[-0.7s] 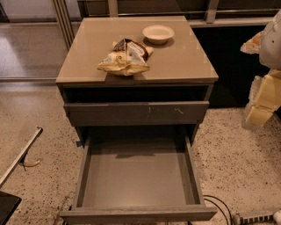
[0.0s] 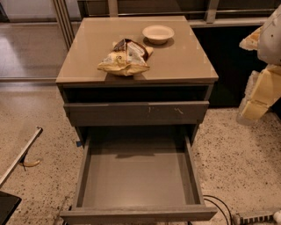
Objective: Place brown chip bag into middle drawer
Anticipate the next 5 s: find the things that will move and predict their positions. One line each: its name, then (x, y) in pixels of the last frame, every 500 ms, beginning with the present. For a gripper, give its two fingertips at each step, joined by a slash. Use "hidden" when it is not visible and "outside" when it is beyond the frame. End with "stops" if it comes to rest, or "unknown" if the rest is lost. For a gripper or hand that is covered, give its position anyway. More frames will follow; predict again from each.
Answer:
brown chip bag: (126, 58) (126, 58) (126, 58) (126, 58) (126, 58) (126, 58) (126, 58) (122, 58) (118, 57) (118, 56) (122, 59)
robot gripper: (243, 122)/(241, 45) (210, 105)/(219, 40) (178, 89)/(197, 35) (152, 79)/(178, 34) (139, 81)/(163, 39) (127, 83)/(148, 45) (112, 84)/(133, 49) (101, 83)/(122, 52) (105, 76)/(119, 55) (110, 69)/(117, 59) (121, 67)/(125, 62)

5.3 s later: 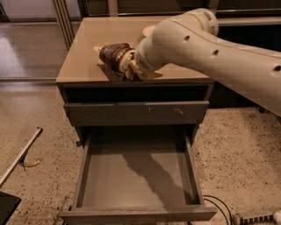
brown chip bag: (125, 62) (135, 68) (150, 76) (153, 105) (157, 135) (154, 156) (151, 169) (148, 174) (146, 178) (144, 179) (143, 181)
robot gripper: (130, 67)/(133, 62) (146, 71)/(148, 65) (169, 79)/(171, 72) (176, 105)/(175, 98) (184, 132)/(179, 124) (174, 153)/(171, 145) (165, 166)/(162, 158) (158, 171)/(156, 164) (154, 175)/(152, 168) (152, 181)/(152, 169) (149, 187)/(151, 169)

